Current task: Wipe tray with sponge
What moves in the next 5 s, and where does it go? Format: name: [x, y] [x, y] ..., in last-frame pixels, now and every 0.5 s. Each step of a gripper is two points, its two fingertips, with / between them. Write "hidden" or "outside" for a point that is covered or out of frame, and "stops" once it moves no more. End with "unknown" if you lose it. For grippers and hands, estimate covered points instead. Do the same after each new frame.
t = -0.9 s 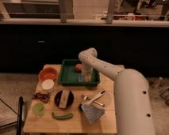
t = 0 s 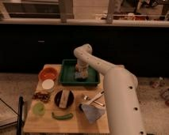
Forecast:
blue sponge: [81, 76] [83, 78] [83, 78] [83, 76] [81, 79] [87, 77] [84, 77] [81, 77] [87, 76] [85, 74] [86, 75]
robot's right gripper: [83, 77]/[82, 75] [84, 80]/[83, 78] [88, 78]/[87, 77] [86, 77]/[85, 75] [83, 80]/[82, 79] [90, 78]/[89, 77] [86, 76]/[85, 74] [83, 78]/[82, 77] [90, 79]/[89, 77] [87, 75]/[86, 74] [82, 78]/[81, 76]

